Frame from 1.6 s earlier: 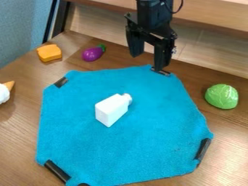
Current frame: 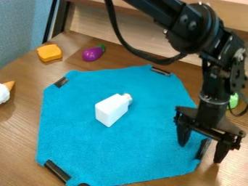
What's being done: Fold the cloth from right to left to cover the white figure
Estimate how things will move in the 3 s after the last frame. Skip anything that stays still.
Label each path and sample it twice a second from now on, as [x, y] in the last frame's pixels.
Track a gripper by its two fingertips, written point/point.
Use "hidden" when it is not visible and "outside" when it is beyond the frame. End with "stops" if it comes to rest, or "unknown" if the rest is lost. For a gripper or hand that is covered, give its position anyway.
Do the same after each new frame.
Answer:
blue cloth: [119, 126] [120, 127] [120, 125] [117, 122] [111, 112] [107, 115] [104, 116]
white bottle-shaped figure: [113, 109] [115, 110] [120, 112] [129, 115] hidden hidden hidden
black robot gripper: [182, 146]/[217, 163] [188, 150]/[205, 158] [189, 137]/[196, 138] [184, 99]/[190, 98] [131, 73]/[137, 71] [111, 82]/[117, 80] [98, 87]/[105, 85]

